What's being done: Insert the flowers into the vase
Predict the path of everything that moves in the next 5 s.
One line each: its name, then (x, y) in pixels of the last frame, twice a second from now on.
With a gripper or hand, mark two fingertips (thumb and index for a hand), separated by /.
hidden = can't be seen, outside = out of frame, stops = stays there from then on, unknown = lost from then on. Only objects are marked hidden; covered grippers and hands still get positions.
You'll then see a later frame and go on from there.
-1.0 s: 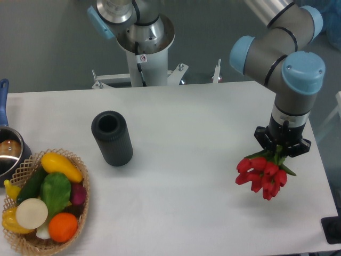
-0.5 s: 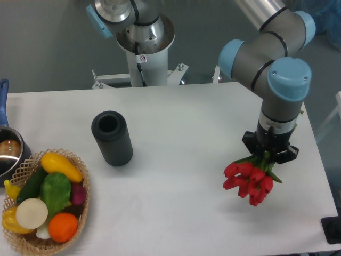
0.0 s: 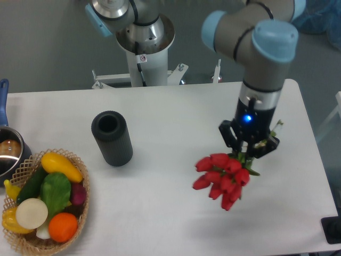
red tulip bouquet: (228, 174) (199, 171) (164, 165) (141, 149) (120, 105) (111, 76) (105, 70) (104, 75) (104, 82) (104, 89) (104, 97)
gripper: (243, 164)/(243, 164) (214, 161)/(214, 161) (177, 160)/(177, 160) (158, 153)/(158, 153) (131, 115)/(130, 115) (123, 82)/(121, 80) (114, 83)/(112, 81) (111, 85)/(110, 83) (113, 90)/(111, 87) (114, 99)/(110, 95) (113, 104)/(109, 100)

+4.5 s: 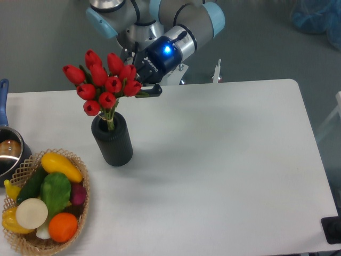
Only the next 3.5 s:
red tulip bouquet: (104, 89) (104, 97) (105, 106) (99, 112) (95, 115) (96, 119) (99, 123) (101, 127)
dark ribbed cylindrical vase: (112, 139) (112, 139) (112, 139) (112, 139) (111, 139) (112, 142) (115, 146) (118, 149)
human hand: outside outside outside outside (103, 255)/(115, 247) (104, 235)/(120, 226) (106, 200)/(130, 188) (107, 169)/(139, 154)
gripper: (114, 99)/(110, 95) (113, 104)/(109, 100) (119, 113)/(107, 100) (128, 117)/(105, 91) (131, 117)/(107, 90) (146, 106)/(118, 82) (223, 87)/(185, 79) (279, 95)/(241, 92)

